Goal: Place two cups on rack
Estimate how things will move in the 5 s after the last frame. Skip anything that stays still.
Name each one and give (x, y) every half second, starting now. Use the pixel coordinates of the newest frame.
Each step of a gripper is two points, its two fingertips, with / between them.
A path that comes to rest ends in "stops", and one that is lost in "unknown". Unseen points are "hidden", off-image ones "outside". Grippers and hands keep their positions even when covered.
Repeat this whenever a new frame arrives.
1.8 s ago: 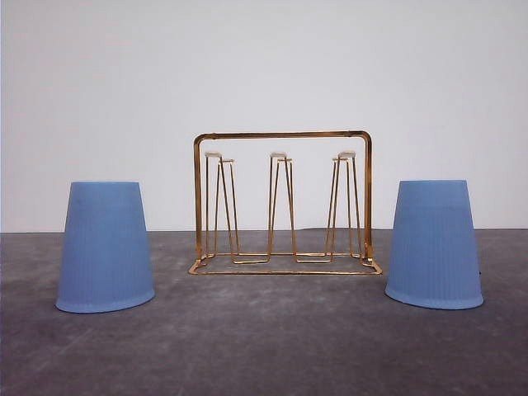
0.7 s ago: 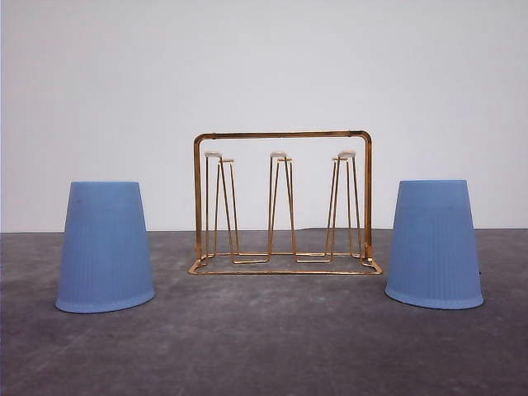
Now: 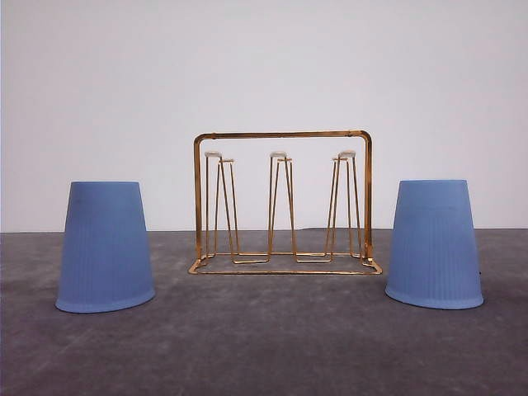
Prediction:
blue ribbed cup: (105, 248) (105, 248) (105, 248) (105, 248) (105, 248) (156, 153) (197, 113) (210, 196) stops
blue ribbed cup: (434, 246) (434, 246) (434, 246) (434, 246) (434, 246) (434, 246) (434, 246) (434, 246) (434, 246) (433, 246) (424, 235)
robot's left gripper: outside (30, 123)/(36, 121) (40, 135)/(85, 116) (102, 197)/(147, 184) (115, 229)/(146, 222) (169, 93)/(195, 81) (198, 102)/(223, 93) (207, 159)/(242, 151) (198, 88)/(232, 76) (128, 60)/(165, 46) (61, 119)/(105, 107)
robot's right gripper: outside (517, 143)/(521, 144) (486, 141)/outside (483, 140)/outside (483, 140)/outside (483, 140)/outside (483, 140)/outside (483, 140)/outside (435, 119)/(486, 140) (389, 191)/(438, 209) (386, 221)/(413, 230)

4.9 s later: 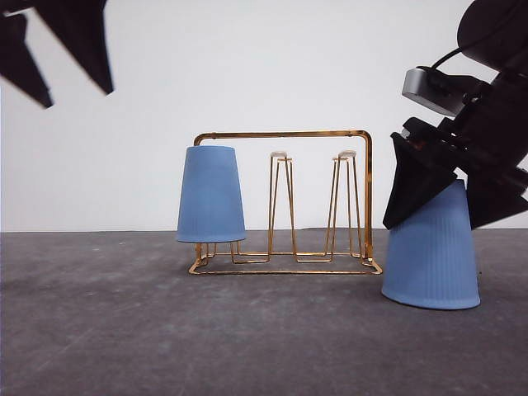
blue ribbed cup: (431, 247) (399, 190) (367, 133) (351, 182) (345, 196) stops
robot's left gripper: (68, 113)/(111, 101) (65, 117)/(109, 104) (72, 112)/(116, 99) (74, 111)/(117, 98) (58, 105)/(102, 94) outside/(42, 103) (19, 108)/(20, 108) (20, 107)/(22, 107) outside outside outside
robot's right gripper: (388, 228)/(417, 238) (367, 103)/(391, 114) (334, 87)/(356, 96) (318, 155)/(349, 164) (346, 129)/(384, 142) (466, 96)/(519, 104) (525, 110)/(526, 110) (521, 105)/(522, 105) stops

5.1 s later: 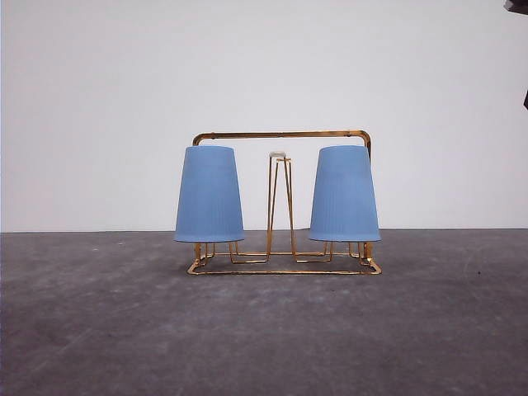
robot's right gripper: (521, 105)/(522, 105) (521, 105)/(522, 105) outside outside stops

